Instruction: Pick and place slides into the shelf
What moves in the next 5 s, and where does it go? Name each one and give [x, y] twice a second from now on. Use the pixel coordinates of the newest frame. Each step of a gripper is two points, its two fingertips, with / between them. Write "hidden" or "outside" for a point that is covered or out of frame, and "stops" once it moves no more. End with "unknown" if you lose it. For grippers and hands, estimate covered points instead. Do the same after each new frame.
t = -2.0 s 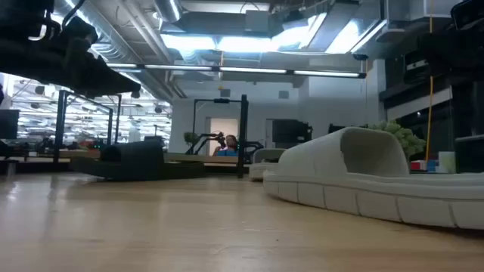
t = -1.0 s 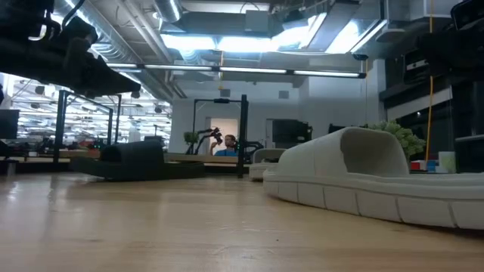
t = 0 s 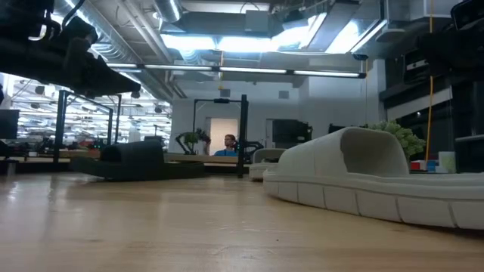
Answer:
robot's left gripper: [140, 88]/[140, 88] [140, 88]/[140, 88] [140, 88]/[140, 88] [140, 89]/[140, 89] [140, 88]/[140, 88] [140, 87]/[140, 87] [134, 78]/[134, 78] [135, 78]/[135, 78] [124, 74]/[124, 74] [120, 72]/[120, 72] [126, 74]/[126, 74]
robot's right gripper: [422, 40]/[419, 41] [422, 40]/[419, 41] [422, 40]/[419, 41] [422, 40]/[419, 41] [422, 39]/[419, 41] [422, 39]/[419, 41] [422, 39]/[419, 41] [420, 30]/[417, 31] [420, 38]/[417, 39] [420, 38]/[417, 39] [409, 50]/[406, 51]

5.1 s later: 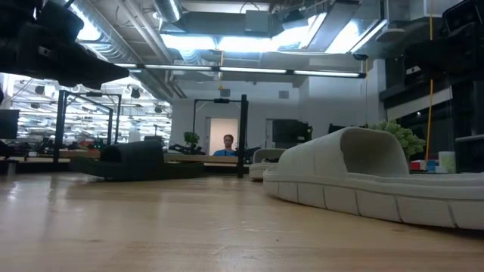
robot's left gripper: [127, 75]/[127, 75] [127, 74]/[127, 74] [127, 75]/[127, 75] [127, 75]/[127, 75] [130, 77]/[130, 77] [130, 77]/[130, 77] [131, 73]/[131, 73] [134, 54]/[134, 54] [135, 52]/[135, 52] [142, 65]/[142, 65] [142, 70]/[142, 70]
robot's right gripper: [409, 50]/[406, 51] [409, 51]/[406, 53] [409, 53]/[406, 54] [409, 54]/[406, 55] [388, 67]/[387, 68] [387, 73]/[386, 74] [387, 67]/[386, 69] [383, 46]/[383, 46] [369, 37]/[369, 37] [361, 58]/[361, 58] [372, 78]/[372, 78]

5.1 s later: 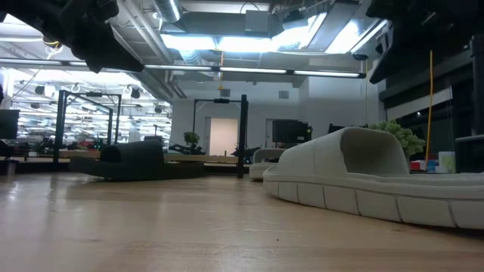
robot's right gripper: [373, 83]/[373, 83] [377, 112]/[376, 112] [376, 117]/[375, 117] [378, 126]/[376, 125] [378, 127]/[376, 125] [381, 130]/[375, 125] [387, 145]/[381, 139] [380, 155]/[374, 149] [381, 167]/[376, 161] [382, 182]/[377, 173] [380, 181]/[376, 172]

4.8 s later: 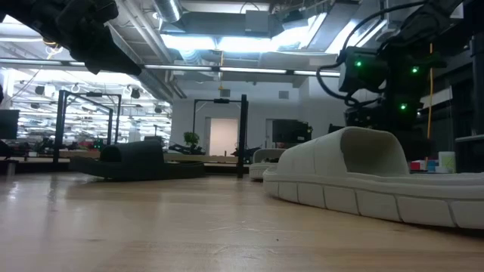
black slide sandal: hidden hidden hidden hidden hidden hidden hidden [323, 105] [313, 87] [309, 75] [279, 61]
robot's right gripper: [380, 182]/[375, 172] [380, 181]/[375, 172] [379, 180]/[377, 175] [377, 179]/[377, 178] [375, 180]/[375, 179] [357, 159]/[356, 159] [348, 132]/[348, 131] [341, 104]/[341, 103] [324, 69]/[324, 69] [320, 60]/[320, 60] [292, 45]/[293, 45]

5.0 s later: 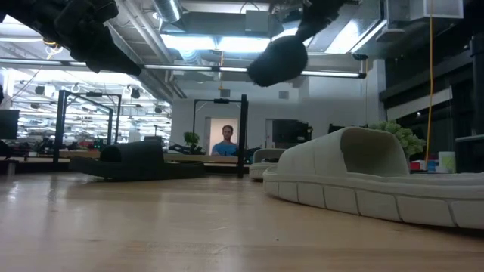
black slide sandal: [279, 61] [257, 55] [234, 59] [228, 62] [219, 82] [212, 102] [216, 114] [216, 118] [213, 129] [218, 135] [218, 137]
robot's left gripper: [140, 73]/[140, 73] [140, 73]/[140, 73] [136, 79]/[136, 79] stops
robot's right gripper: [292, 45]/[293, 45] [267, 38]/[268, 38] [238, 39]/[239, 39] [233, 43]/[233, 43] [220, 65]/[221, 65] [213, 85]/[214, 85] [214, 103]/[215, 103] [212, 106]/[213, 105] [207, 118]/[208, 117] [212, 125]/[213, 124] [213, 130]/[214, 130]

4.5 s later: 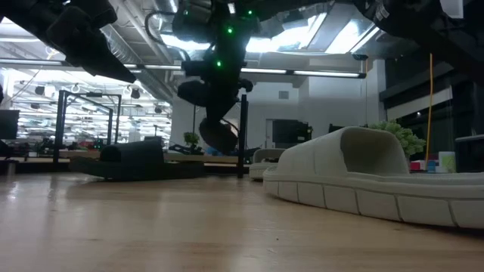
black slide sandal: [218, 135] [218, 137] [219, 138] [219, 140] [217, 146] stops
robot's right gripper: [212, 125]/[213, 124] [213, 130]/[214, 130] [211, 132]/[213, 132] [209, 134]/[214, 131] [206, 134]/[213, 132] [204, 131]/[211, 128] [190, 102]/[195, 101] [202, 50]/[202, 50] [226, 35]/[227, 35] [220, 58]/[221, 58] [255, 51]/[255, 51]

